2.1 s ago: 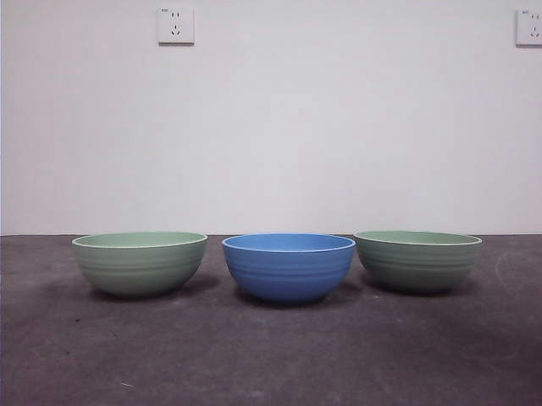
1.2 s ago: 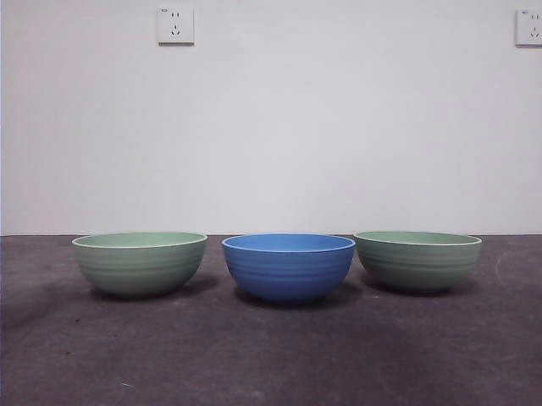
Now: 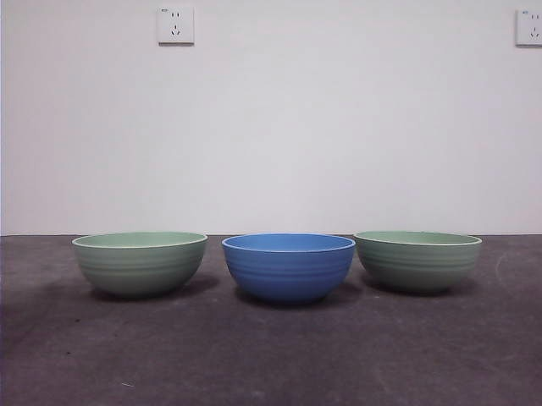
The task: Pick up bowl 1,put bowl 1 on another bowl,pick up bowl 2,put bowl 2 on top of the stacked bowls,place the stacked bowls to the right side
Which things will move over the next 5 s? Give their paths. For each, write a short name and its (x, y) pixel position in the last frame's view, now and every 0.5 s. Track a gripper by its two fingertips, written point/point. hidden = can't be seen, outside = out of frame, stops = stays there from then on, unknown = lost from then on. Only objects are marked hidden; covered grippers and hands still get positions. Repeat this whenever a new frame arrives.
green bowl: (418, 261) (418, 261) (418, 261) (418, 261) (418, 261) (418, 261) (418, 261) (408, 237) (362, 180) (301, 200) (294, 239)
right gripper: outside outside outside (458, 131)/(536, 149) (437, 207)/(512, 222) (442, 248)/(495, 256) (457, 248)/(477, 250) (454, 224)/(464, 224) (408, 169)/(417, 168) (347, 189)/(356, 188) (337, 224)/(352, 224)

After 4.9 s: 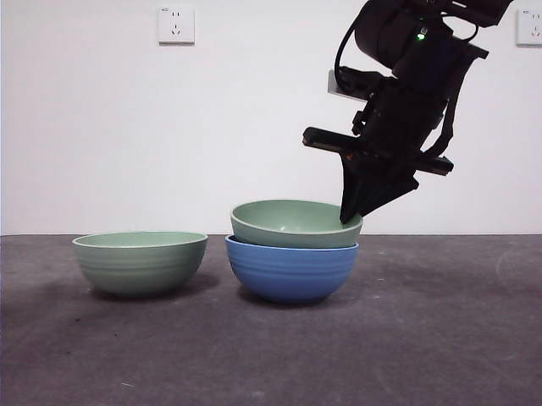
green bowl: (296, 237) (291, 246) stops
green bowl: (140, 264) (140, 264) (140, 264) (140, 264) (140, 264) (137, 260) (171, 160) (257, 145) (299, 201) (289, 231) (288, 233)
left gripper: outside outside (0, 76)/(25, 48) (21, 192)/(93, 168) (46, 254)/(118, 247) (73, 251)/(96, 251) (112, 153)/(123, 152) (200, 138)/(211, 137) (244, 187)/(254, 188) (238, 216)/(248, 217) (215, 156)/(255, 151)
right gripper: (343, 223)/(352, 222) (321, 227)/(352, 229) (326, 159)/(363, 168) (389, 28)/(430, 47) outside outside outside outside outside outside (444, 16)/(495, 43)

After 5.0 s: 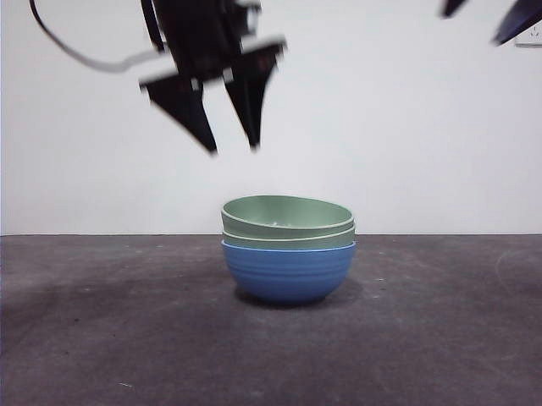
green bowl: (290, 248) (290, 248) (285, 248) (328, 237) (410, 229) (430, 243) (435, 244) stops
green bowl: (288, 233) (288, 233) (284, 231) (328, 220) (409, 215) (429, 229) (434, 231) stops
blue bowl: (289, 268) (289, 268) (284, 267) (329, 256) (411, 247) (431, 261) (435, 263) stops
right gripper: (444, 16)/(495, 43) (316, 191)/(379, 213) (323, 226)/(356, 244) (368, 227)/(392, 242) (447, 217)/(473, 230) (466, 231)/(494, 245) (476, 213)/(507, 229) (516, 114)/(540, 131) outside outside outside

